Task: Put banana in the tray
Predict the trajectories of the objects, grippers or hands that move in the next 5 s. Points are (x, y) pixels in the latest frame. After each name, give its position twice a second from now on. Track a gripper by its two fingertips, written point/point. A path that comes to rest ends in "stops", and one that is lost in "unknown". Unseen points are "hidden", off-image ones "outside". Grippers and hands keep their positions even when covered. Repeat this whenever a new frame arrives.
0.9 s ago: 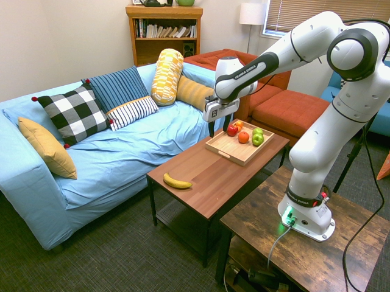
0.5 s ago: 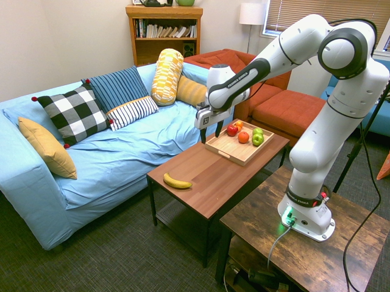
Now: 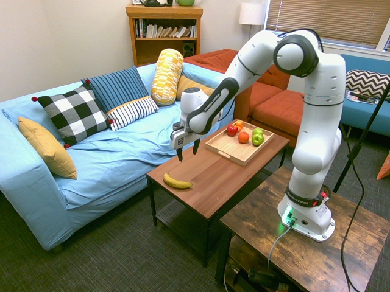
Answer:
yellow banana: (176, 182) (176, 182) (176, 182) (176, 182) (179, 181) (197, 166) (217, 148) (233, 135) (233, 145) stops
robot gripper: (181, 161)/(194, 154) (173, 179)/(186, 171) (168, 186)/(180, 179) (167, 187)/(178, 181) (169, 184)/(176, 179) (188, 168)/(194, 163) (209, 149)/(215, 145) (225, 135)/(232, 131) (226, 145)/(232, 142) (227, 148)/(233, 145) (226, 147)/(235, 145)

